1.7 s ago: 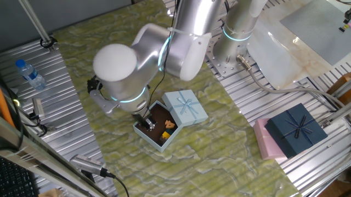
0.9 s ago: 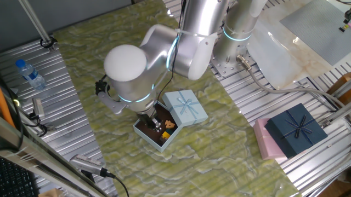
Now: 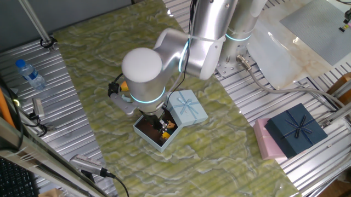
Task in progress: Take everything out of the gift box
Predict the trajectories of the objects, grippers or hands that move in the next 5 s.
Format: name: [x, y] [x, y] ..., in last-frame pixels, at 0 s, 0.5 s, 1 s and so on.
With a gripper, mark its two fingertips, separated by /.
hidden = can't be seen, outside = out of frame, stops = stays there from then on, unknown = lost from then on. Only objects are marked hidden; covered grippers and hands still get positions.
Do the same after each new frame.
gripper: [160, 129]/[153, 123] [160, 132]/[153, 125] [160, 131]/[152, 126] [160, 129]/[154, 127] [162, 128]/[153, 126] [162, 129]/[152, 126] [164, 127]/[150, 126] [164, 124]/[150, 125] [159, 123]/[146, 125] [154, 124]/[141, 127] [148, 125]/[138, 127]

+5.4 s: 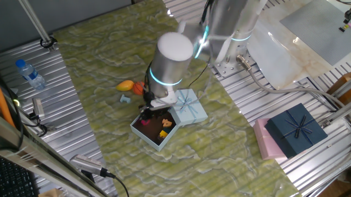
gripper: [154, 120]/[145, 123] [163, 125]/[154, 127] [161, 122]/[152, 123] [161, 123]/[152, 122] [160, 125]/[152, 123] [158, 124]/[153, 123] [160, 124]/[151, 120] [157, 122]/[153, 119] [156, 121]/[153, 118] [155, 121]/[149, 116] [155, 122]/[148, 115]

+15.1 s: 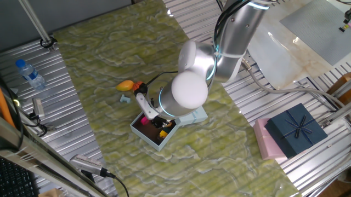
gripper: [152, 121]/[148, 114] [152, 122]/[148, 115] [148, 120]/[143, 112] [148, 120]/[143, 112] [147, 121]/[142, 113] [145, 119]/[143, 116] [145, 120]/[143, 116] [145, 121]/[141, 116] [145, 122]/[140, 115] [144, 121]/[141, 117] [144, 121]/[141, 117]

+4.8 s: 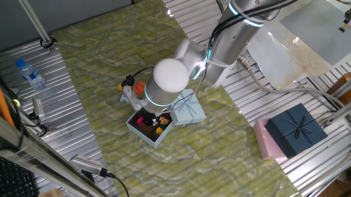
pink toy block: [140, 121] [141, 120] [144, 117] [146, 116] [148, 108] [149, 99] [148, 95] [143, 93] [138, 94] [137, 96] [133, 99]
gripper: [144, 121]/[141, 117] [144, 121]/[142, 117] [147, 117]/[144, 113] [149, 116]/[147, 112] [152, 105]/[149, 102] [153, 99]/[150, 96] [152, 93]/[149, 90] [148, 93]/[145, 90] [142, 93]/[139, 91] [140, 95]/[137, 92] [137, 97]/[134, 95]

